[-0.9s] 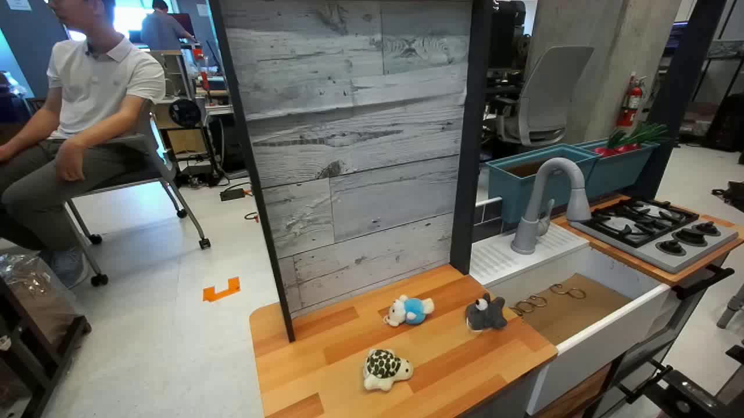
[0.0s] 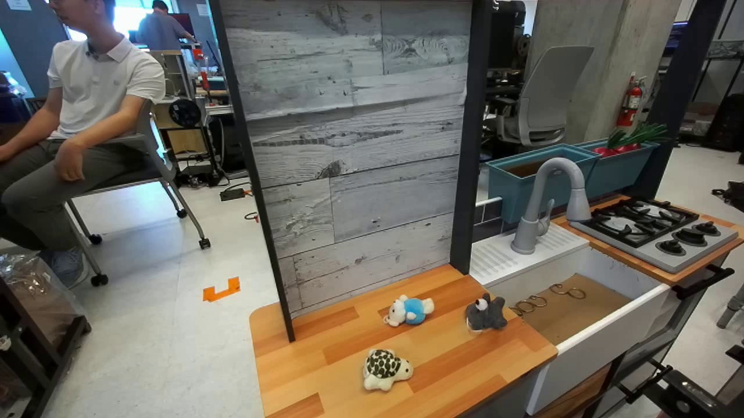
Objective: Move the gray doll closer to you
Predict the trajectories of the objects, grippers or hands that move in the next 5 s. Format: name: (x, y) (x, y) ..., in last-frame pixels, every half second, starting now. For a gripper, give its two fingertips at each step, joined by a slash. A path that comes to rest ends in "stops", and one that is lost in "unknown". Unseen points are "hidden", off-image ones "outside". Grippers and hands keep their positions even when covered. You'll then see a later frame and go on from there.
gray plush doll: (486, 313) (486, 313) (486, 313) (486, 313) (486, 313) (486, 313) (486, 313) (486, 313) (486, 314) (489, 317) (489, 330)
gripper: outside outside outside (672, 221)/(634, 236) (629, 260)/(598, 289) (579, 288)/(557, 324) (526, 302)/(511, 344) (494, 282)/(482, 323) (493, 299)/(484, 335) (493, 308)/(491, 321) (497, 331)/(497, 338)

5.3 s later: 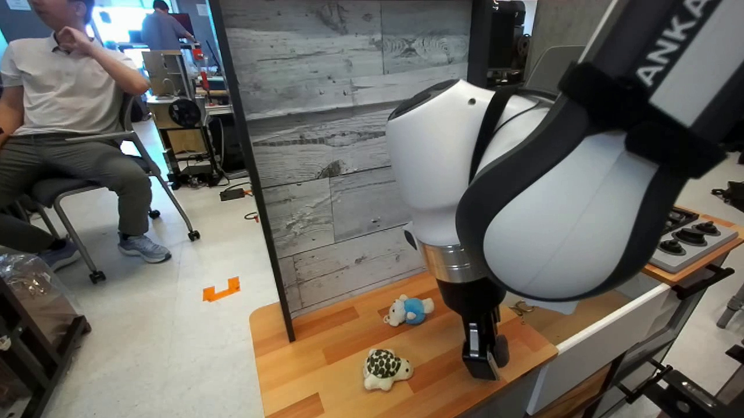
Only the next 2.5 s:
gripper: (492, 352)/(491, 360) (489, 361)/(488, 369) (485, 347)/(482, 380) (491, 334)/(486, 391) (489, 310)/(471, 374) (511, 244)/(469, 287)

